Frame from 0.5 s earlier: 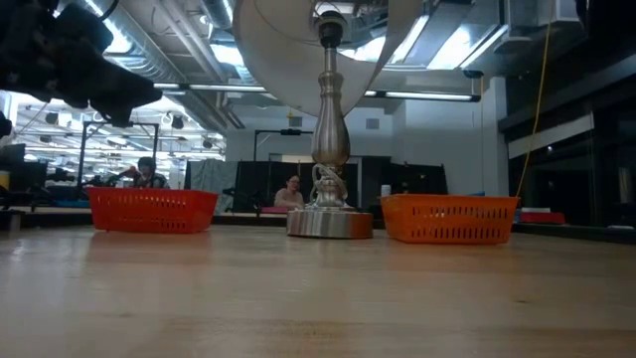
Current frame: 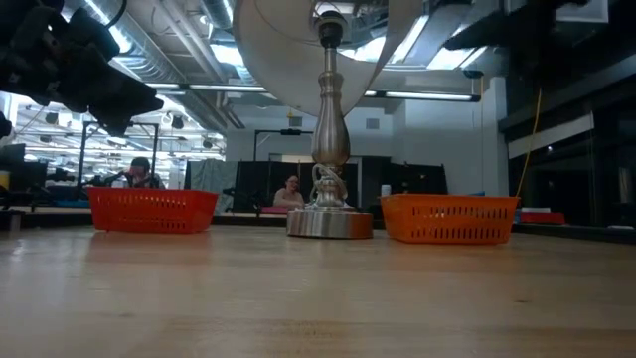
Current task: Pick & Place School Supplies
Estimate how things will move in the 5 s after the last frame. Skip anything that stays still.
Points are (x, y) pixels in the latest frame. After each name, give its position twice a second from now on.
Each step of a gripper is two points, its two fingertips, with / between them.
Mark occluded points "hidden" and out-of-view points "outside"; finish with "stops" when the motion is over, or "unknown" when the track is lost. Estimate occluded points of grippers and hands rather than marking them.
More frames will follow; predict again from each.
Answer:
robot's right gripper: outside/(443, 34) (366, 3)/(354, 34) (502, 15)/(473, 40) (539, 61)/(507, 81) (553, 31)/(520, 58) stops

